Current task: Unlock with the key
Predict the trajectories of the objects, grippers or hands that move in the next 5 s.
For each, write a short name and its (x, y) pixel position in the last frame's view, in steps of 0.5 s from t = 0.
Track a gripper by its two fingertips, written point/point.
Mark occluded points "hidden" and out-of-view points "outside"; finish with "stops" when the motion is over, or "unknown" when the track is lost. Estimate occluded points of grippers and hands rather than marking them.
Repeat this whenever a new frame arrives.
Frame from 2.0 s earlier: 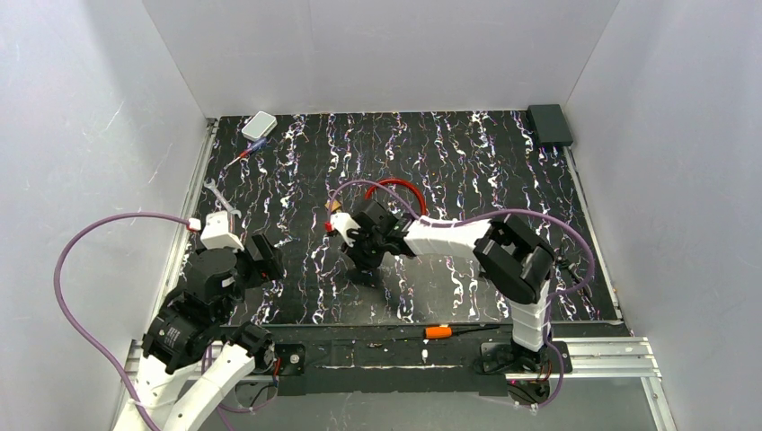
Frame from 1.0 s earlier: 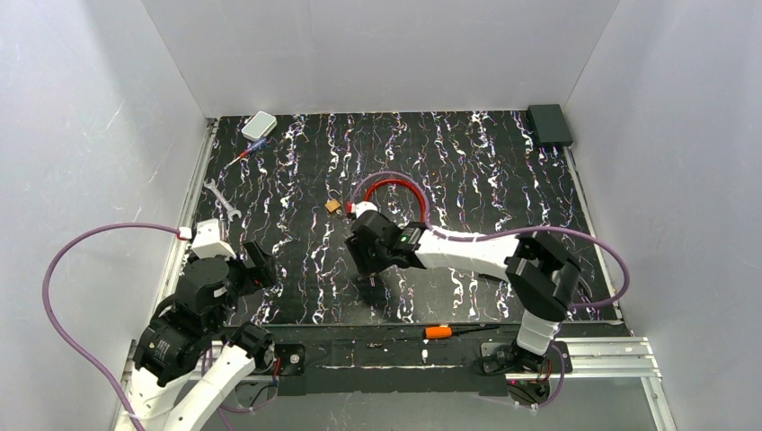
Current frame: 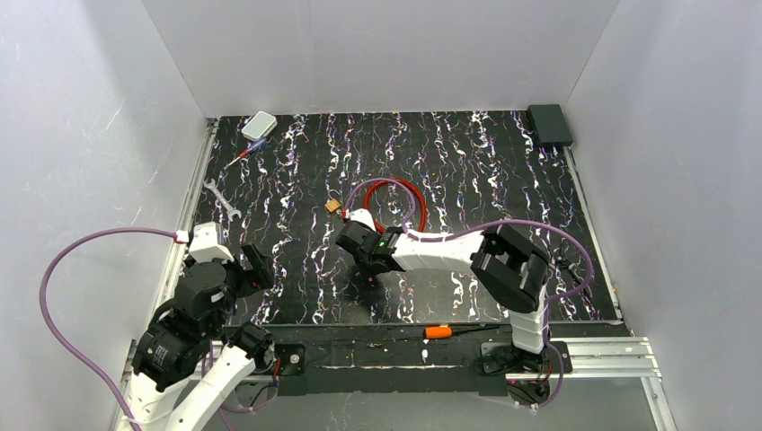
small key: (371, 281) (361, 280) (366, 264) (357, 268) (357, 271) stops
robot's left gripper: (240, 260)/(272, 256) (250, 256)/(280, 258) (304, 245)/(326, 261) (333, 254)/(342, 288) (348, 262)/(350, 290) (355, 261)/(355, 283) (357, 263)/(357, 280) (359, 271)/(359, 275) (359, 270)/(358, 281) (358, 273)/(358, 273) (356, 274)/(356, 274)
robot's right gripper: (365, 270)/(371, 267) (354, 270)/(359, 267) (362, 259)/(366, 256) (360, 263)/(361, 261) (363, 267)/(362, 265) (361, 273)/(360, 271) (359, 274)/(358, 272) (360, 276)/(359, 274) (357, 273)/(356, 271) (357, 272)/(356, 270) (353, 249)/(353, 242)

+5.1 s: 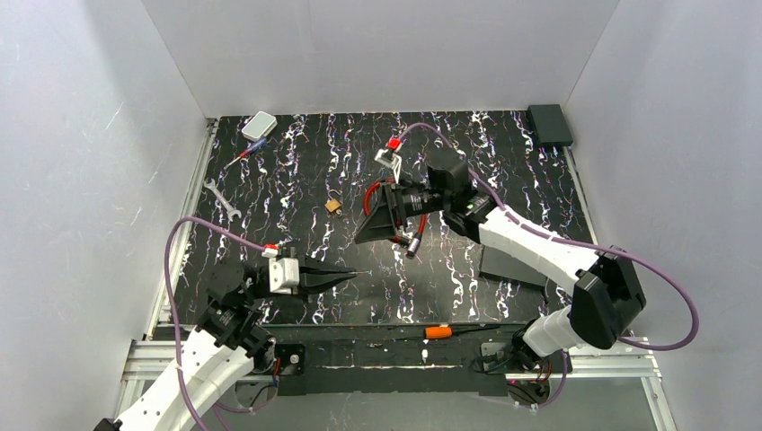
small key: (358, 274) (351, 268) (337, 260) (332, 272) (328, 275) (327, 275) (326, 275) (331, 274) (342, 273) (349, 276) (351, 280)
red cable lock: (396, 214) (396, 214) (396, 214) (396, 214) (396, 214) (396, 215) (392, 218) (381, 224) stops
robot's left gripper: (353, 274)/(353, 274) (344, 269)/(344, 269) (334, 257)/(334, 257) (330, 270)/(330, 270) (327, 271)/(327, 271) (326, 271)/(326, 271) (326, 270)/(326, 270) (328, 268)/(328, 268) (341, 269)/(341, 269) (347, 273)/(347, 273) (345, 280)/(345, 280)
robot's right gripper: (354, 239)/(357, 232) (400, 190)/(410, 202) (415, 207)/(440, 219) (414, 228)/(444, 238) (406, 232)/(432, 242) (412, 238)/(427, 244) (409, 239)/(416, 242) (407, 233)/(413, 237) (400, 245)/(406, 249) (409, 258)/(414, 263) (395, 251)/(400, 257)

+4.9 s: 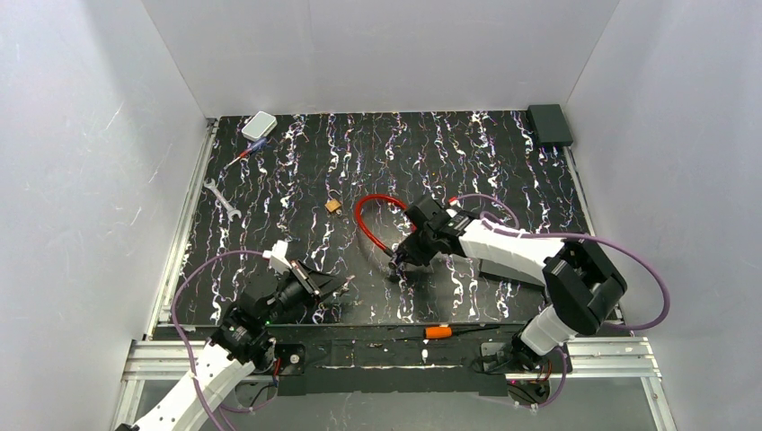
small key: (349, 280) (359, 281) (367, 276) stops
robot's left gripper: (345, 280)/(345, 280) (355, 280)/(355, 280) (366, 274)/(366, 274) stops
robot's right gripper: (399, 252)/(405, 258) (387, 254)/(392, 260) (391, 257)/(395, 264) (391, 258)/(396, 264) (390, 258)/(394, 264) (389, 259)/(394, 265) (387, 257)/(391, 264) stops

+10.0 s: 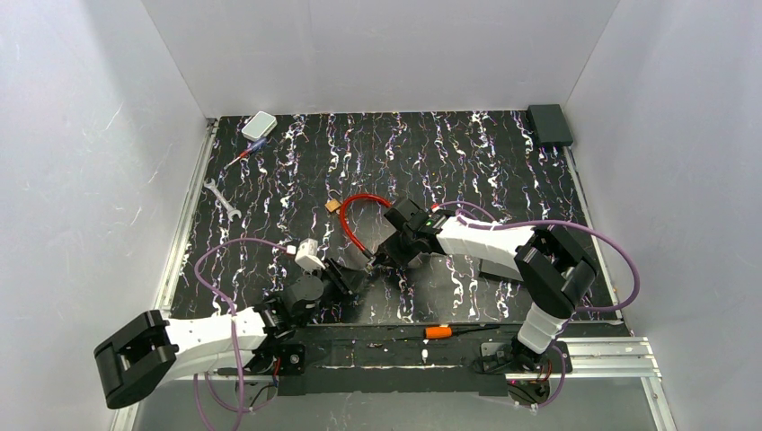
robot's left gripper: (362, 274)/(366, 273) (366, 272)/(368, 271) (369, 272)/(369, 272) (376, 268)/(376, 268) (375, 264)/(375, 264) (373, 261)/(373, 261) (373, 260)/(373, 260) (379, 262)/(379, 262) (381, 261)/(381, 261) (382, 265)/(382, 265) (382, 253)/(385, 284)

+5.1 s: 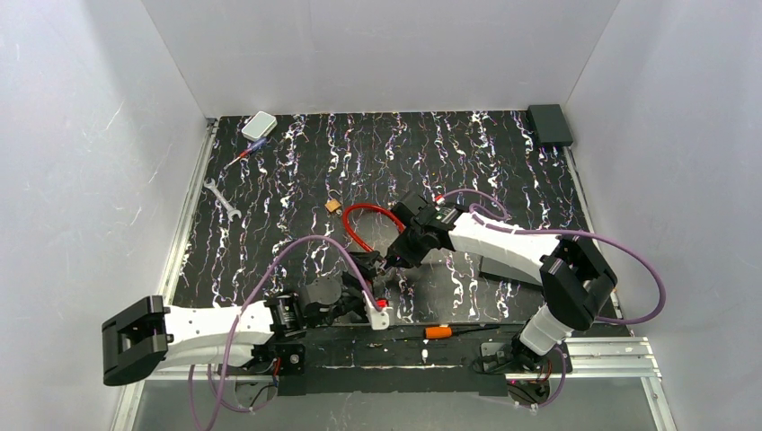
small key: (383, 271) (396, 279) (403, 279) (403, 279) (401, 280) (400, 281) (399, 280) (396, 283) (398, 284) (411, 276) (431, 267)
robot's left gripper: (382, 254)/(386, 286) (364, 242)/(385, 276) (362, 263)/(383, 265) (369, 269)/(381, 259) (378, 268)/(387, 260) (388, 260)/(391, 258) (389, 257)/(389, 256) (381, 258)/(382, 257) (365, 253)/(365, 252) (348, 262)/(349, 261) (329, 281)/(329, 280)
robot's right gripper: (390, 257)/(396, 263) (405, 259)/(412, 264) (409, 258)/(416, 262) (407, 259)/(414, 262) (401, 259)/(408, 262) (400, 258)/(407, 262) (400, 258)/(406, 261) (396, 259)/(403, 262) (398, 262)/(405, 264) (410, 254)/(418, 256) (436, 239)/(443, 242)

